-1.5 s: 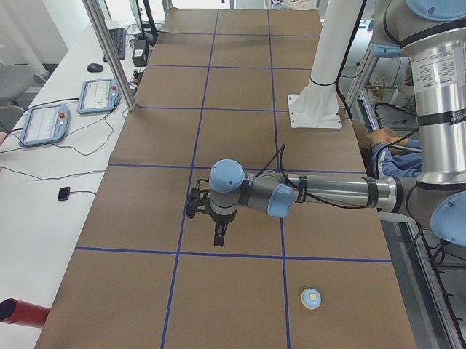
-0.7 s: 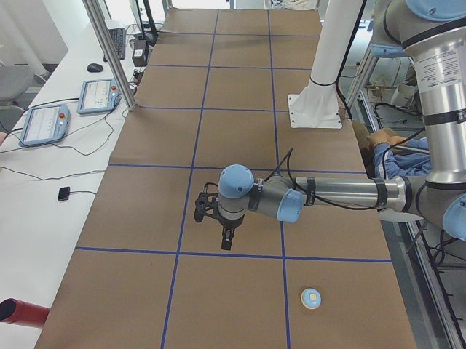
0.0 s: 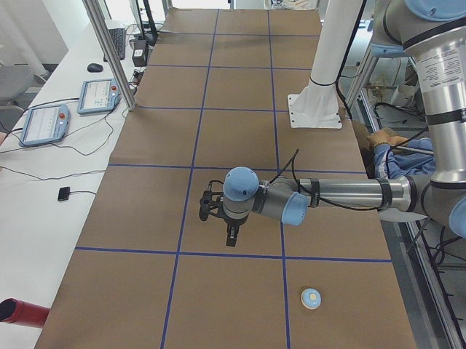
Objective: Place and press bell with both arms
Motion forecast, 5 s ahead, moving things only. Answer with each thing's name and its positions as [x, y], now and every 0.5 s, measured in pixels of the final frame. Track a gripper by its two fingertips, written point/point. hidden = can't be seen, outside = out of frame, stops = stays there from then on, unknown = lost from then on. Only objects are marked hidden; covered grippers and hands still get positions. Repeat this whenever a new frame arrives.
light blue call bell: [311, 299] [311, 299] [311, 299] [311, 299] [311, 299] [311, 299] [311, 299] [311, 299] [304, 279] [291, 246] [275, 210]
robot's left gripper: [233, 242]/[237, 217] [265, 269]/[266, 244] [296, 300]/[294, 273] [311, 313]/[310, 286] [309, 309]/[309, 282] [307, 311]/[308, 285] [308, 310]/[309, 284] [309, 310]/[310, 286] [311, 300]/[312, 281] [300, 267]/[301, 250] [266, 219]/[268, 203]
robot's right gripper: [232, 5]/outside [233, 7]/[228, 2] [234, 10]/[229, 5] [235, 10]/[230, 5] stops

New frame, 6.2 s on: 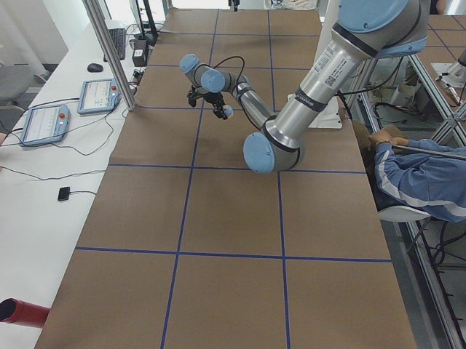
robot's left gripper: [226, 117]/[225, 108] [222, 110]/[221, 102] [223, 110]/[222, 102] [225, 111]/[224, 103] [226, 112]/[226, 104] [224, 106]/[222, 96] [218, 105]/[217, 93] [222, 121]/[221, 107] [222, 131]/[221, 116] stops
robot's right gripper: [237, 12]/[232, 7] [237, 12]/[231, 7] [236, 12]/[231, 7] [236, 12]/[231, 7] [235, 12]/[230, 7] [230, 14]/[225, 9] [222, 23]/[220, 17] [221, 49]/[221, 44] [225, 84]/[225, 82] [227, 96]/[227, 96] [227, 99]/[227, 99]

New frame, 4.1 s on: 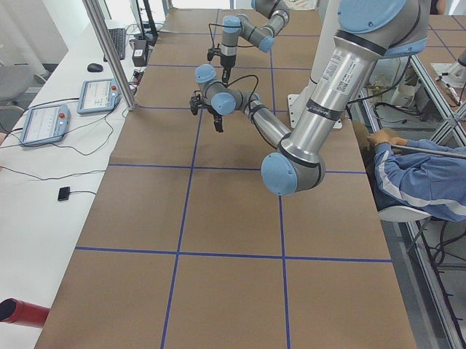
robot's left gripper: [221, 131]/[221, 117] [221, 133]/[221, 118] [221, 133]/[221, 119] [222, 135]/[221, 120] [222, 135]/[222, 120] [223, 134]/[223, 119] [224, 143]/[225, 127] [222, 178]/[228, 160] [215, 216]/[224, 196] [211, 237]/[220, 215] [212, 238]/[220, 215]
robot's right gripper: [225, 88]/[226, 87] [227, 97]/[227, 97] [227, 100]/[227, 100] [229, 103]/[229, 103] [228, 103]/[228, 103] [227, 89]/[227, 89] [228, 58]/[228, 58] [228, 26]/[228, 26] [233, 13]/[233, 12] [235, 9]/[235, 5] [237, 10]/[236, 4]

